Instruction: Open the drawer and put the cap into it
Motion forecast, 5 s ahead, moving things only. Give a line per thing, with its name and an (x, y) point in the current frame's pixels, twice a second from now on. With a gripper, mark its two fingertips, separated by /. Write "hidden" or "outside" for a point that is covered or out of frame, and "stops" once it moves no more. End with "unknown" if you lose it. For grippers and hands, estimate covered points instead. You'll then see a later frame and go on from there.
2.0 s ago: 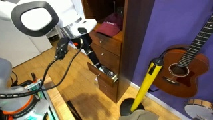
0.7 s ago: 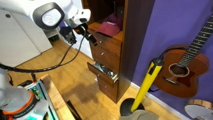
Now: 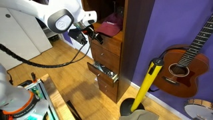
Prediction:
wooden drawer with metal knob: (103, 42) (103, 42) (103, 42) (103, 43) (103, 43) (101, 44) (99, 46) stops
gripper: (102, 43)/(94, 39) (103, 45)/(96, 41) (102, 44)/(98, 42) (101, 43)/(100, 43) (100, 44)/(99, 43) (96, 47)/(94, 46) (91, 53)/(88, 52) (93, 56)/(85, 52) (96, 44)/(86, 41) (103, 38)/(93, 34) (104, 40)/(95, 36)

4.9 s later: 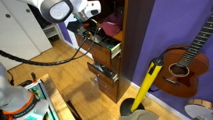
maroon baseball cap: (110, 25) (110, 25) (110, 25) (110, 25) (110, 25) (110, 25) (110, 25) (110, 25) (109, 28) (108, 32) (107, 35)
gripper: (104, 40)/(95, 36) (101, 44)/(92, 40) (97, 46)/(88, 42) (96, 46)/(87, 41) (99, 37)/(89, 32) (108, 18)/(98, 16) (113, 20)/(103, 18) (112, 25)/(103, 22) (110, 29)/(102, 27) (107, 33)/(98, 31) (105, 44)/(96, 41)

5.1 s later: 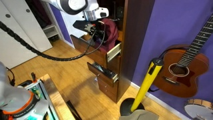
maroon baseball cap: (106, 35) (106, 35) (106, 35) (106, 35) (105, 37) (103, 39) (101, 41) (100, 43) stops
wooden drawer with metal knob: (96, 48) (96, 48) (96, 48) (96, 48) (94, 49) (92, 51) (91, 52) stops
gripper: (105, 45)/(96, 42) (104, 41)/(95, 38) (100, 41)/(91, 37) (97, 47)/(88, 43) (94, 50)/(85, 46) (91, 53)/(81, 48) (89, 54)/(79, 50) (91, 52)/(81, 48) (102, 36)/(92, 32) (108, 29)/(98, 26) (105, 34)/(101, 32)

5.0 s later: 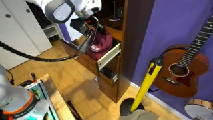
gripper: (105, 34)/(101, 32) (100, 41)/(100, 40) (103, 42)/(99, 40) (107, 38)/(98, 33) (107, 31)/(97, 27) (106, 33)/(97, 29) (105, 39)/(97, 35) (105, 43)/(97, 38) (105, 39)/(96, 35) (91, 41)/(82, 35) (82, 51)/(73, 45)

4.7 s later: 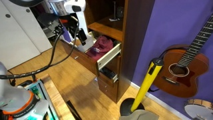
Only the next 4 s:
maroon baseball cap: (100, 48) (100, 48) (103, 46) (106, 45) (109, 42) hidden hidden hidden hidden
wooden drawer with metal knob: (91, 52) (91, 52) (93, 51) (95, 49) (98, 47) (100, 45) (102, 44) stops
gripper: (85, 45)/(76, 38) (81, 57)/(72, 51) (84, 60)/(75, 54) (92, 54)/(84, 48) (98, 51)/(91, 45) (103, 49)/(96, 43) (106, 46)/(99, 40) (107, 45)/(100, 39) (102, 42)/(95, 35)

